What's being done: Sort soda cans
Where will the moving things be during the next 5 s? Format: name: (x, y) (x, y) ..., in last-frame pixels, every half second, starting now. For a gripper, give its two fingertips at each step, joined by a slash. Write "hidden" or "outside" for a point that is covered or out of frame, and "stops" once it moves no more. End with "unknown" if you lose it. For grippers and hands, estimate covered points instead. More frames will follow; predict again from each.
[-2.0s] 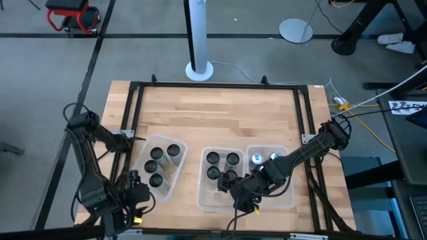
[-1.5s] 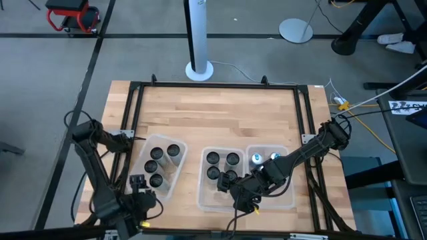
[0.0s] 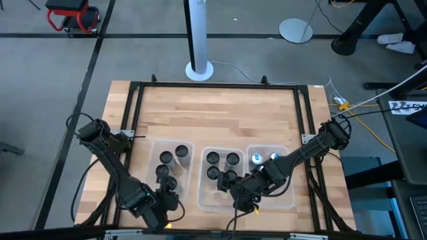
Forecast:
robot's left gripper: (172, 199)/(172, 201) (176, 204)/(176, 206) (176, 201)/(175, 211) (178, 177)/(176, 188) (178, 151)/(176, 159) (167, 137)/(166, 142) (161, 133)/(160, 136) (159, 138)/(159, 138) (157, 134)/(157, 135) (158, 131)/(158, 132) (158, 128)/(158, 129)
robot's right gripper: (233, 195)/(218, 189) (233, 195)/(218, 189) (233, 195)/(218, 189) (235, 186)/(220, 179) (249, 153)/(240, 142) (260, 135)/(260, 122) (267, 125)/(269, 120) (267, 125)/(267, 125) (273, 120)/(274, 120) (271, 119)/(271, 119) (269, 122)/(269, 122)

